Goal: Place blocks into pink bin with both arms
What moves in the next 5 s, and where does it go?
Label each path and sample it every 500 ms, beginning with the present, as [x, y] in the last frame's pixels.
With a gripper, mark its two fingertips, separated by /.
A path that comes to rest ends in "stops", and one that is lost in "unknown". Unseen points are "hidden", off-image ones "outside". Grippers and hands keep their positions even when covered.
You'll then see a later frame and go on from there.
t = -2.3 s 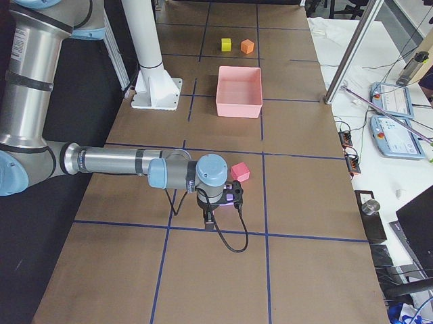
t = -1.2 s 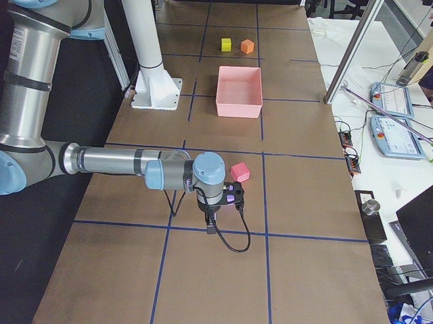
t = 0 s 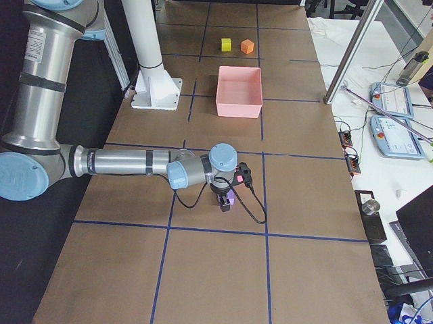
purple block: [226, 196] [226, 196] [226, 196] [226, 196] [226, 196] [227, 172] [228, 137] [231, 111] [235, 103] [239, 95] [239, 95]
pink-red block: [239, 172] [239, 172] [240, 172] [240, 172] [241, 172] [241, 169] [241, 166] stops
robot's left gripper: outside outside outside outside outside outside outside outside [232, 0]/[229, 3] [231, 12]/[231, 15] [230, 33]/[234, 37]
robot's right gripper: [216, 186]/[222, 206] [227, 177]/[231, 196] [228, 179]/[232, 197] [226, 184]/[230, 201] [224, 187]/[227, 203] [226, 184]/[229, 195] [229, 138]/[232, 149] [229, 94]/[229, 104] [236, 77]/[235, 86] [233, 75]/[232, 89] [235, 76]/[234, 91]

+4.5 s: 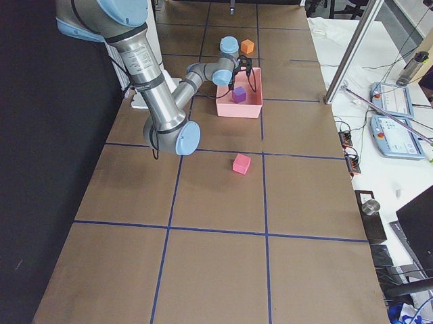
yellow block: hidden hidden hidden [226, 45] [226, 45] [227, 45] [228, 47] [229, 48] [232, 60] [236, 73] [238, 81]
robot's left gripper: [231, 12]/[231, 15] [230, 33]/[234, 37] [228, 41]/[232, 46] [229, 40]/[232, 45] [229, 37]/[231, 43] [225, 40]/[227, 46] [224, 43]/[226, 48] [228, 47]/[230, 50] [236, 55]/[238, 56] [233, 65]/[237, 66] [233, 64]/[238, 65]
robot's right gripper: [233, 75]/[232, 89] [235, 76]/[234, 91] [235, 79]/[233, 95] [235, 80]/[234, 95] [235, 80]/[233, 95] [235, 81]/[233, 96] [235, 82]/[233, 98] [238, 94]/[237, 110] [245, 121]/[246, 137] [249, 143]/[250, 158] [246, 156]/[242, 171]

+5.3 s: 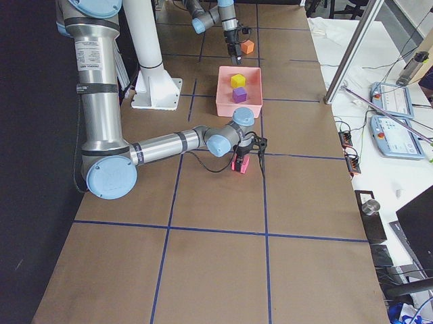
pink-red block: [240, 163] [240, 163] [240, 163] [241, 161] [242, 154] [243, 135] [244, 92] [241, 98] [237, 104] stops
robot's left gripper: [234, 63]/[239, 65] [234, 63]/[239, 64] [235, 62]/[240, 63] [235, 61]/[240, 62] [236, 50]/[240, 51] [238, 40]/[241, 45] [241, 37]/[245, 43] [243, 35]/[249, 41] [243, 37]/[252, 42] [243, 40]/[251, 45] [243, 43]/[251, 47]
robot's right gripper: [243, 155]/[239, 170] [244, 154]/[238, 168] [246, 151]/[240, 166] [244, 155]/[239, 169] [241, 155]/[237, 167] [245, 129]/[243, 139] [245, 89]/[243, 99] [234, 82]/[233, 95] stops

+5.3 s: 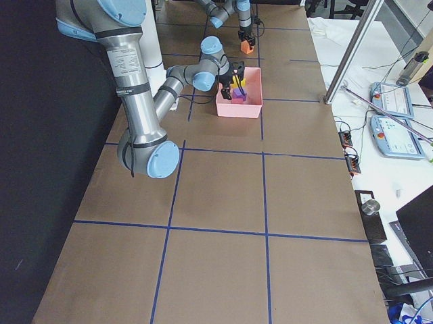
orange block: [247, 47] [251, 49] [254, 50] hidden hidden hidden hidden [231, 88] stops
robot's left gripper: [243, 45]/[251, 49] [248, 50]/[253, 52] [247, 52]/[253, 52] [230, 61]/[239, 61] [230, 57]/[238, 57] [229, 43]/[233, 46] [235, 21]/[235, 28] outside/[236, 2] outside outside outside
robot's right gripper: [232, 84]/[230, 98] [237, 92]/[235, 108] [239, 96]/[237, 113] [239, 97]/[238, 114] [240, 101]/[238, 117] [241, 122]/[242, 140] [245, 152]/[246, 172] [243, 176]/[242, 199] [234, 187]/[233, 210] [227, 195]/[226, 219] [225, 198]/[225, 222]

